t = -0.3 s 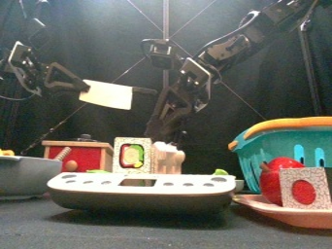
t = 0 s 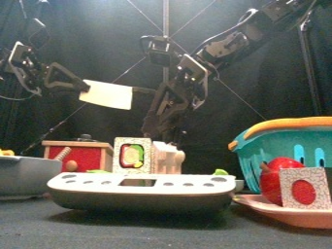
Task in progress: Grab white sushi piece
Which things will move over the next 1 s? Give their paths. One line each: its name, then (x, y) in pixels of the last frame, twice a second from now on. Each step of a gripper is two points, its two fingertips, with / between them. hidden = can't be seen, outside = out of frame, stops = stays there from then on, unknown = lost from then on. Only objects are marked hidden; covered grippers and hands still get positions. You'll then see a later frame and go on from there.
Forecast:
right gripper: (144, 135)/(158, 144) (145, 145)/(160, 152) (146, 153)/(159, 158)

